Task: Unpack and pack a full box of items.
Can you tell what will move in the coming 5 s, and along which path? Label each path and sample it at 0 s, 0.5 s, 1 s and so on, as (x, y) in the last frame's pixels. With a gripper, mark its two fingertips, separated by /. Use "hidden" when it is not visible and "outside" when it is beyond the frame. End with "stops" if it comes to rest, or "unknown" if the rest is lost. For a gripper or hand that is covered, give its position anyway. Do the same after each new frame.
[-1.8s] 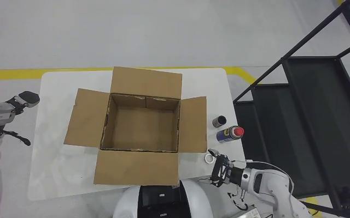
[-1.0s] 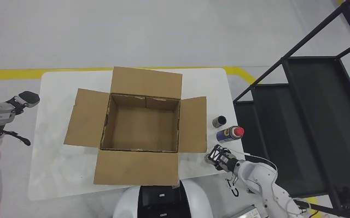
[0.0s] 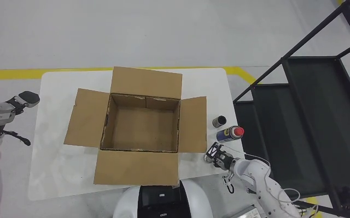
white tape roll: (209, 158) (208, 156) (211, 156) (223, 136) (190, 128) (154, 129) (144, 129) stops
robot's right gripper: (209, 155)/(210, 153) (208, 152)/(208, 152) (212, 151)/(212, 151) (226, 132)/(227, 131) (189, 124)/(189, 124) (152, 122)/(152, 122) (154, 144)/(168, 112) (212, 144)/(236, 118) (231, 145)/(257, 128) (224, 148)/(246, 132) (221, 143)/(243, 130)

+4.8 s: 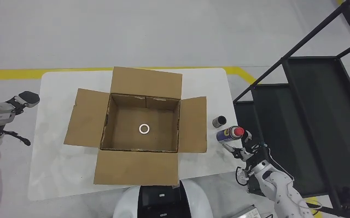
white tape roll: (144, 129) (144, 129) (144, 129) (144, 129) (144, 129) hidden hidden (136, 131) stops
blue spray can with red cap: (230, 134) (228, 134) (226, 135) (202, 129) (179, 123) (155, 124) (141, 129) (134, 140) (133, 143) stops
robot's right gripper: (222, 145)/(244, 131) (218, 138)/(239, 126) (220, 135)/(230, 128) (225, 130)/(238, 117) (177, 127)/(187, 109) (148, 131)/(154, 115) (136, 141)/(147, 112) (144, 139)/(161, 104) (212, 116)/(238, 96) (218, 128)/(241, 115) (212, 127)/(235, 116)

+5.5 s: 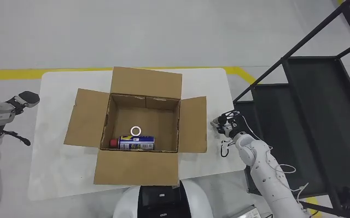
white tape roll: (136, 131) (136, 131) (136, 131) (136, 131) (136, 131) (136, 131) (136, 131) (136, 131) (136, 131) (127, 131) (127, 131)
blue spray can with red cap: (133, 143) (133, 143) (133, 143) (133, 143) (133, 143) (133, 143) (133, 143) (133, 143) (133, 143) (121, 142) (121, 142)
small dark cylinder: (219, 122) (224, 120) (224, 105) (163, 113) (147, 114) hidden (161, 134) (160, 135) (160, 135) (149, 137) hidden
cardboard box: (142, 125) (142, 125) (142, 125) (142, 125) (142, 125) (142, 125) (142, 125) (142, 125) (142, 125) (130, 125) (130, 125)
robot's left gripper: (35, 91)/outside (35, 91)/outside (35, 91)/outside (35, 91)/outside (35, 91)/outside (44, 94)/(8, 79) (68, 99)/(57, 80) (81, 100)/(57, 80) (108, 108)/(93, 92) (117, 112)/(111, 99) (113, 108)/(108, 94)
robot's right gripper: (210, 123)/(230, 116) (218, 119)/(227, 115) (216, 107)/(229, 100) (155, 118)/(163, 106) (139, 119)/(146, 109) (136, 130)/(151, 105) (152, 141)/(170, 107) (195, 134)/(216, 110) (195, 160)/(205, 135) (170, 167)/(179, 134) (154, 167)/(162, 135)

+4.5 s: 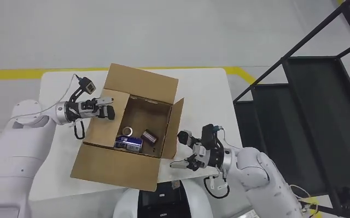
white tape roll: (127, 131) (127, 131) (127, 131) (131, 135) (135, 138) (138, 138) (137, 138) hidden hidden hidden hidden
blue spray can with red cap: (121, 142) (121, 142) (121, 142) (126, 147) (131, 150) (134, 150) (132, 149) hidden hidden hidden hidden
cardboard box: (130, 125) (130, 125) (130, 125) (134, 129) (138, 131) stops
robot's left gripper: (117, 112)/(111, 99) (113, 108)/(108, 94) (89, 95)/(78, 80) (97, 116)/(97, 103) (107, 128)/(107, 114) (91, 100)/(79, 83) (84, 93)/(67, 75) (82, 95)/(52, 80) (109, 132)/(93, 118) (104, 136)/(101, 124) (105, 134)/(100, 123)
robot's right gripper: (170, 167)/(179, 134) (154, 167)/(162, 135) (141, 162)/(156, 133) (151, 158)/(166, 126) (184, 173)/(194, 140) (182, 202)/(186, 170) (171, 214)/(166, 179) (166, 177)/(168, 149) (160, 168)/(168, 141) (170, 145)/(179, 122) (174, 110)/(188, 100)

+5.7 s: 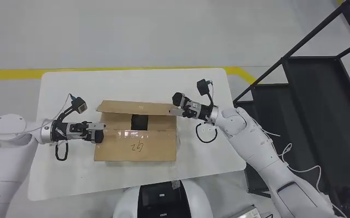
clear tape strip: (178, 140) (178, 140) (178, 140) (178, 140) (178, 140) (178, 140) (178, 140) (180, 139) (185, 135) (192, 131) (194, 130)
robot's left gripper: (105, 136)/(104, 126) (106, 129)/(100, 118) (108, 124)/(106, 113) (106, 122)/(105, 111) (108, 123)/(105, 112) (107, 124)/(105, 113) (108, 125)/(107, 115) (108, 125)/(108, 115) (107, 126)/(108, 116) (108, 127)/(108, 118) (107, 129)/(108, 120)
robot's right gripper: (169, 112)/(173, 97) (168, 141)/(173, 118) (170, 139)/(175, 118) (183, 161)/(190, 133) (181, 178)/(192, 147) (177, 167)/(187, 140) (174, 159)/(182, 137) (179, 147)/(179, 147) (187, 141)/(187, 141) (202, 135)/(206, 127) (196, 157)/(208, 131)

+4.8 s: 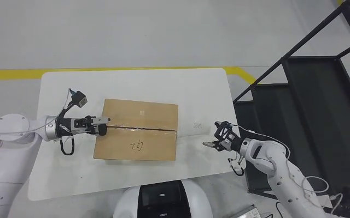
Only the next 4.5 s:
clear tape strip: (194, 130) (194, 130) (193, 130) (192, 131) (189, 129) (182, 127) (176, 125) (170, 123) (164, 123) (159, 123)
robot's right gripper: (202, 145)/(216, 123) (185, 169)/(190, 148) (171, 156)/(177, 145) (184, 139)/(182, 130) (185, 141)/(183, 126) (169, 152)/(174, 127) (156, 150)/(167, 124) (149, 147)/(162, 120) (143, 142)/(154, 120) (141, 127)/(141, 126)

